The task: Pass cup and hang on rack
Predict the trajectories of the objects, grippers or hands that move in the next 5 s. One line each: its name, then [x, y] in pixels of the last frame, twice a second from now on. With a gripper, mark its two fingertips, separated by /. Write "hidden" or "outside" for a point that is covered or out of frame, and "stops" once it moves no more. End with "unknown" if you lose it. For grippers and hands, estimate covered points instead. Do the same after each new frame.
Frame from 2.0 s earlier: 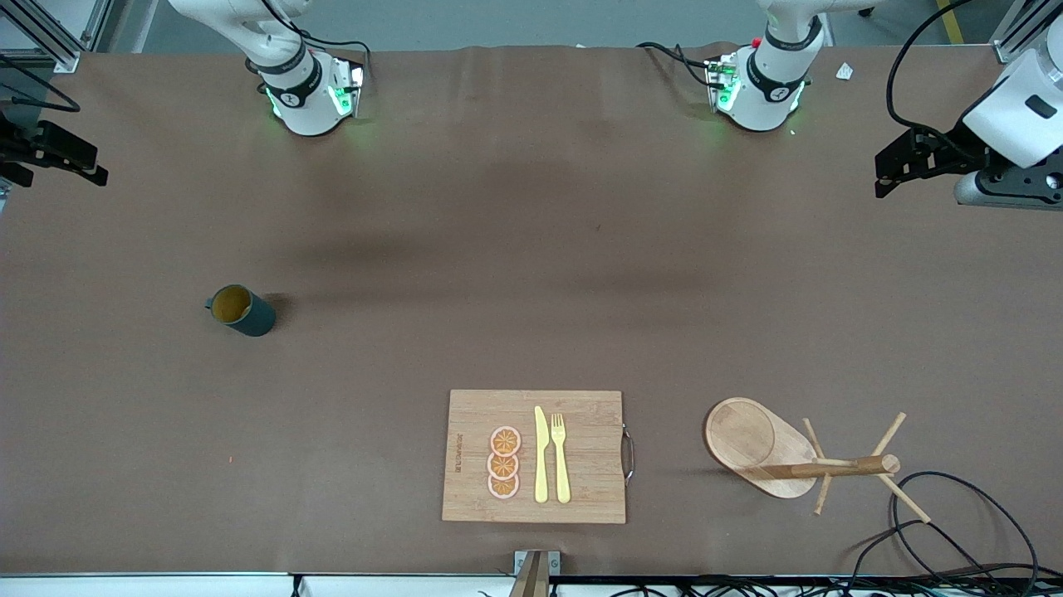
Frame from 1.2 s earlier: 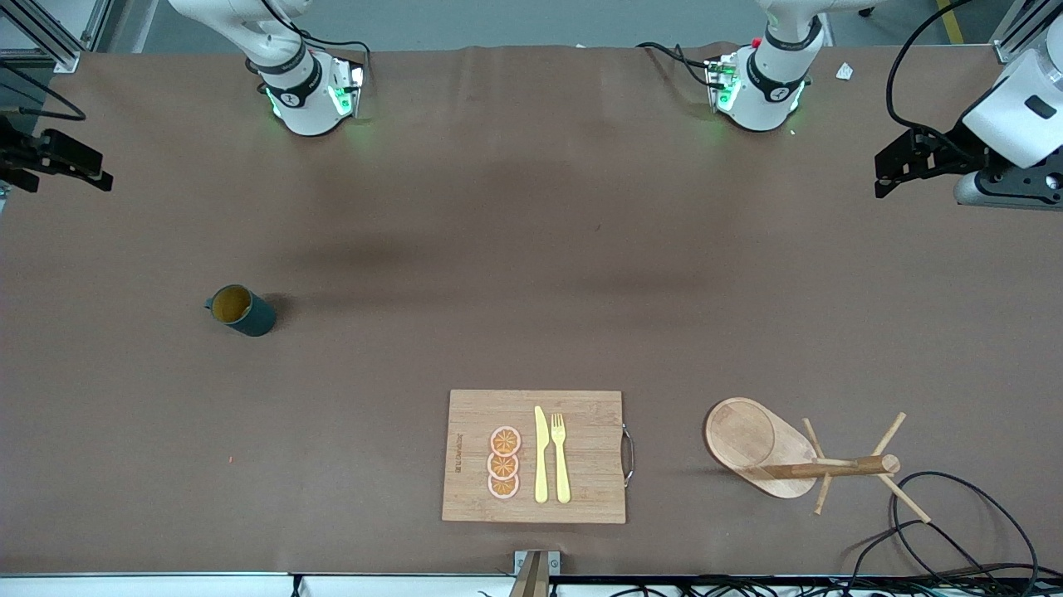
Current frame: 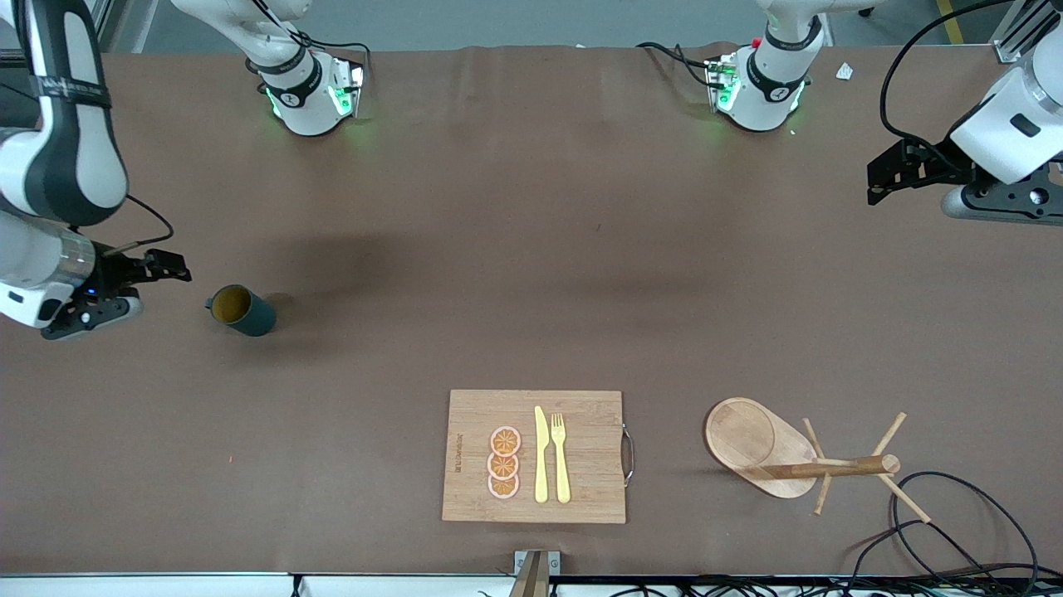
dark teal mug: [242, 310] [242, 310] [243, 310] [250, 306] [257, 301] [293, 292] [390, 272] [478, 260] [524, 272] [534, 277] [537, 276]
robot's left gripper: [872, 199]/[946, 206] [872, 199]/[946, 206] [872, 199]/[946, 206] [872, 199]/[945, 206] [871, 199]/[944, 206] [868, 203]/[941, 210] [857, 208]/[926, 216] [853, 219]/[921, 227] [856, 239]/[924, 246] [830, 236]/[898, 246] [796, 233]/[863, 235]
robot's right gripper: [136, 293]/[185, 276] [173, 318]/[216, 295] [195, 333]/[234, 308] [213, 325]/[238, 308] [225, 315]/[227, 314] [262, 299]/[264, 298] [382, 267]/[384, 267] [459, 260]/[462, 260] [508, 272]/[510, 272] [516, 277]/[518, 277] [516, 277]/[518, 277]

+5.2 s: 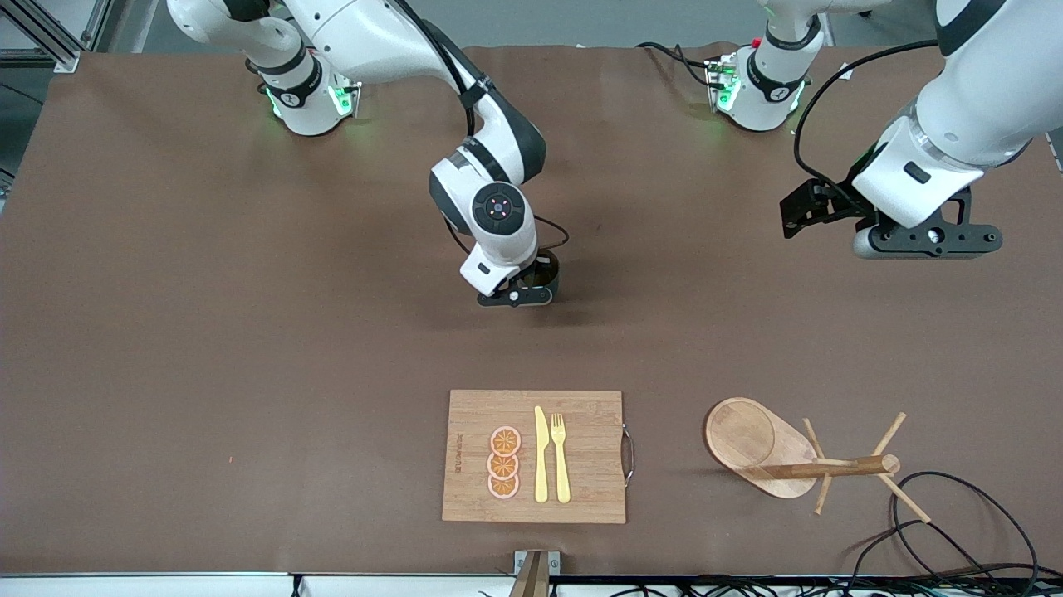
robot's left gripper: [787, 232]/[854, 233] [769, 228]/[836, 227] [767, 227]/[834, 226] [765, 226]/[832, 225] [691, 206]/[756, 196] [581, 200]/[638, 181] [524, 202]/[569, 176] [495, 227]/[534, 201] [499, 254]/[534, 229] [505, 266]/[536, 240] [506, 269]/[534, 244]
robot's right gripper: [518, 275]/[520, 275] [524, 274]/[526, 274] [514, 275]/[538, 275] [483, 268]/[530, 267] [334, 288]/[388, 286] [197, 295]/[254, 289] [123, 282]/[183, 276] [83, 274]/[147, 271] [70, 264]/[134, 262] [58, 242]/[123, 241] [52, 198]/[117, 196]

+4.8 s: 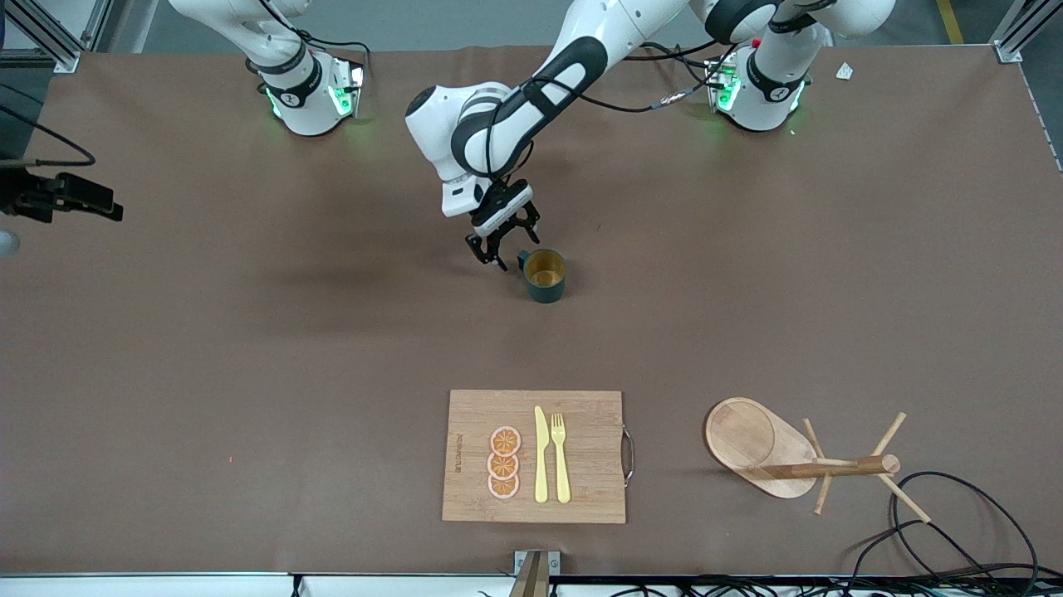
dark teal mug: [543, 275] [543, 275] [543, 275] [543, 275] [540, 280] [536, 286] [532, 293] [551, 310] [585, 332] [643, 359] [709, 388]
robot's left gripper: [506, 266]/[535, 241] [507, 271]/[532, 249] [511, 271]/[530, 252] [513, 271]/[531, 254] [516, 270]/[530, 257] [519, 270]/[525, 264] [503, 284]/[510, 277] [510, 297]/[517, 289] [550, 313]/[557, 304] [607, 352]/[610, 340] [714, 395]/[710, 380]
robot's right gripper: [53, 216]/[118, 215] [52, 187]/[118, 184] [39, 180]/[108, 178] [39, 182]/[107, 180] [40, 183]/[108, 181] [42, 181]/[110, 178] stops

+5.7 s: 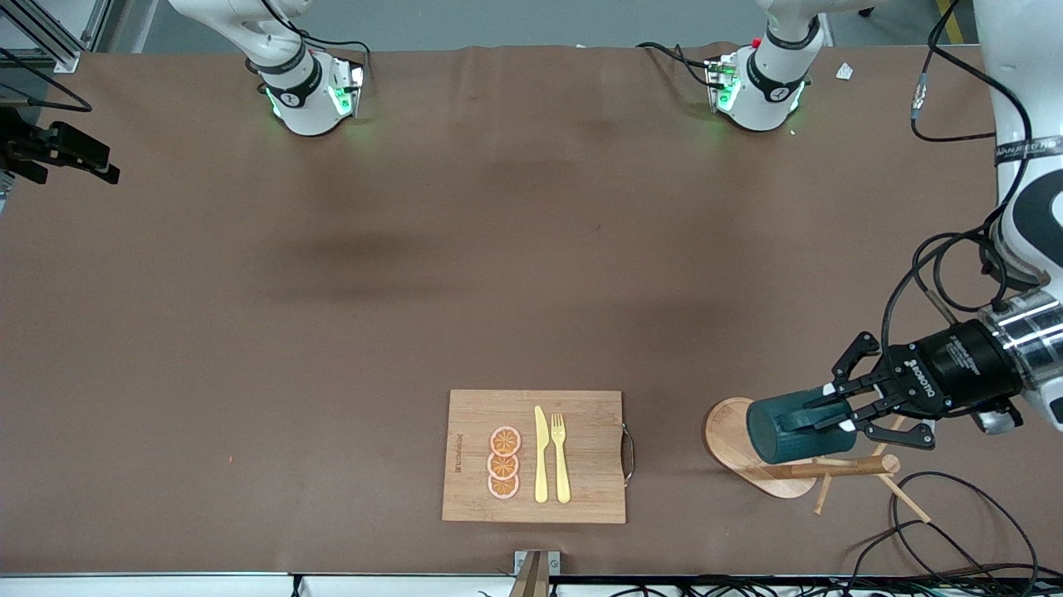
dark teal mug: [794, 426] [783, 443] [777, 450] [789, 455] [809, 460] [816, 461] [816, 461] [818, 466] stops
robot's left gripper: [815, 429]/[807, 413] [801, 449]/[794, 434] [799, 454]/[792, 439] [817, 462]/[809, 447] [833, 465]/[825, 450] [838, 465]/[830, 451] [836, 465]/[828, 451] [847, 466]/[839, 453] [841, 467]/[833, 451] [860, 487]/[829, 432] [838, 460]/[817, 400]

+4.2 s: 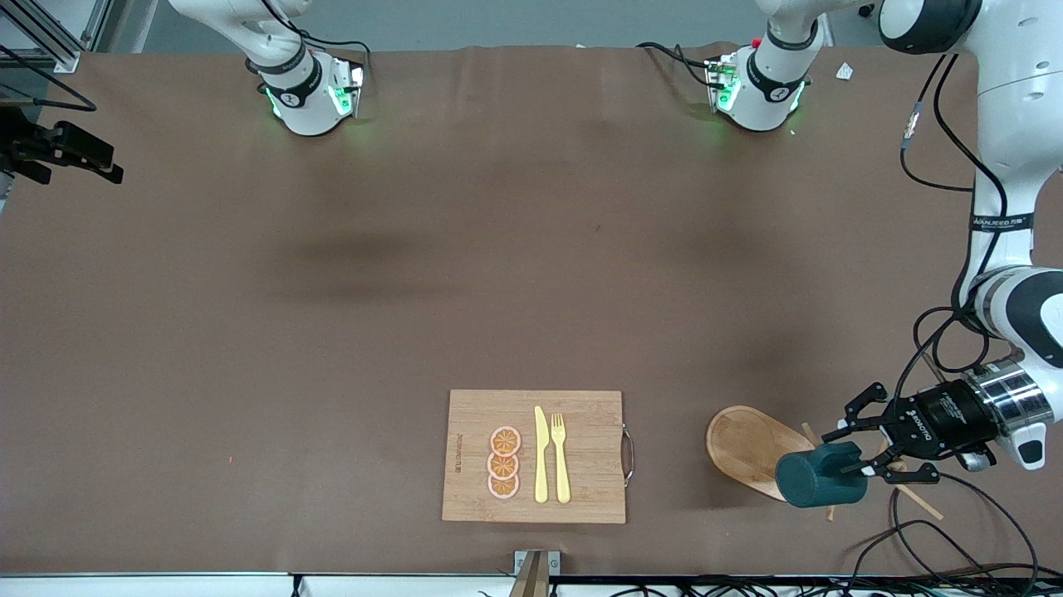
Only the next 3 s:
robot's left gripper: [843, 473]/[826, 443] [869, 486]/[834, 423] [813, 431]/[807, 376] [804, 363]/[844, 335] [874, 290]/[939, 286] [864, 211]/[929, 211] [876, 193]/[945, 194]

